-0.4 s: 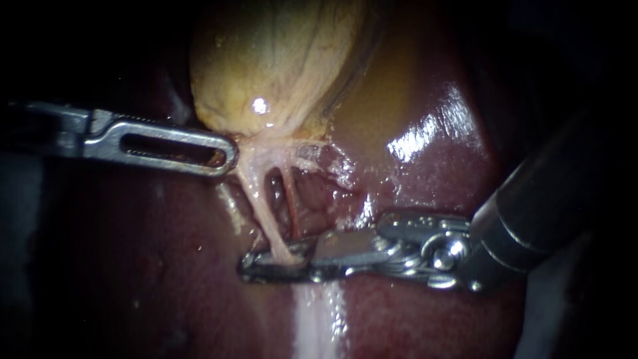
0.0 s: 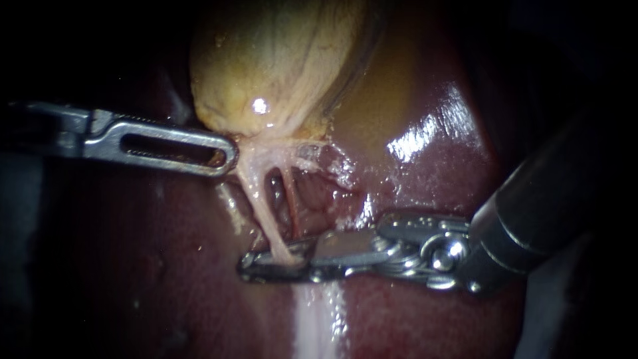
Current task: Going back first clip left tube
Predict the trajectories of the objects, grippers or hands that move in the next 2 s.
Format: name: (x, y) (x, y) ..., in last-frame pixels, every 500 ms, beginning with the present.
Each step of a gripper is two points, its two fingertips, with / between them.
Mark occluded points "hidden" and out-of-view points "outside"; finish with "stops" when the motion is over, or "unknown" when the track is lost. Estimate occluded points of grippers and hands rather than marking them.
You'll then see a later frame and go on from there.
white surgical clip: (275, 262) (278, 261) (280, 261) (284, 264) (287, 267)
left gripper: (237, 156)/(234, 161) (237, 156)/(234, 161) (237, 156)/(234, 161) (249, 160)/(246, 165) (261, 164)/(258, 169)
right gripper: (241, 258)/(240, 273) (259, 237)/(250, 287) (286, 229)/(277, 282) (341, 193)/(337, 254) (396, 158)/(397, 225)

